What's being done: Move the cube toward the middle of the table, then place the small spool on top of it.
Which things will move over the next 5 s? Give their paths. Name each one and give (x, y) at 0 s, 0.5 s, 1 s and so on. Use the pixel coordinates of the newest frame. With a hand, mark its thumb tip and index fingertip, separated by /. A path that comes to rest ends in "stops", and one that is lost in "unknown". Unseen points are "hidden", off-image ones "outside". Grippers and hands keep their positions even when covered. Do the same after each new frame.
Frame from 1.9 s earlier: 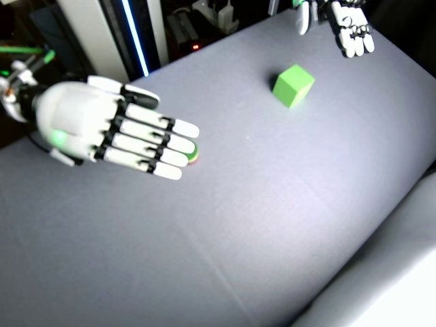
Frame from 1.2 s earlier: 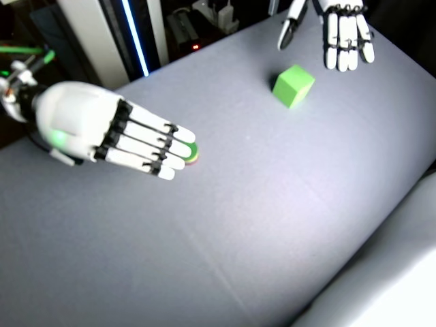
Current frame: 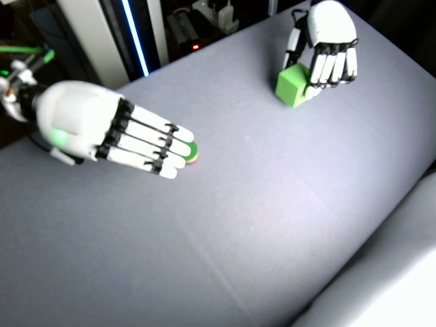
green cube: (296, 85) (286, 112) (281, 121) (275, 126) stops
left robot hand: (149, 127)/(192, 138) (148, 128)/(192, 138) (151, 128)/(195, 137) (153, 129)/(196, 138) (153, 129)/(196, 138) (154, 129)/(197, 138) (159, 129)/(202, 136) (169, 137)/(211, 138) (170, 147)/(212, 153) (172, 148)/(207, 152) (173, 149)/(202, 150)
right robot hand: (284, 74)/(309, 96) (279, 95)/(298, 124) (272, 104)/(291, 134) (267, 110)/(285, 140) (266, 111)/(283, 142) (264, 111)/(284, 145) (259, 104)/(290, 140) (270, 64)/(311, 91) (276, 63)/(317, 89) stops

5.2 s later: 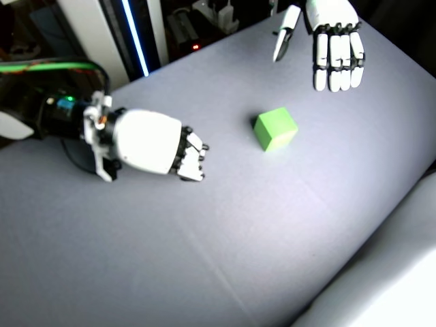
left robot hand: (174, 149)/(200, 150) (200, 138)/(227, 140) (240, 122)/(267, 123) (263, 116)/(291, 116) (273, 117)/(300, 117) (277, 117)/(305, 115) (279, 108)/(308, 103) (274, 111)/(303, 106) (273, 114)/(301, 110) (271, 108)/(300, 102) (273, 114)/(302, 110)
right robot hand: (275, 61)/(320, 90) (281, 62)/(324, 88) (292, 57)/(335, 81) (303, 51)/(348, 75) (309, 48)/(354, 70) (309, 46)/(355, 69) (309, 46)/(355, 69) (309, 46)/(353, 69) stops

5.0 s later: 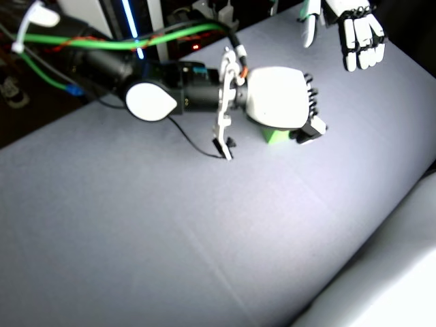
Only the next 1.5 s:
left robot hand: (273, 114)/(302, 110) (272, 113)/(309, 104) (270, 111)/(316, 99) (269, 109)/(323, 93)

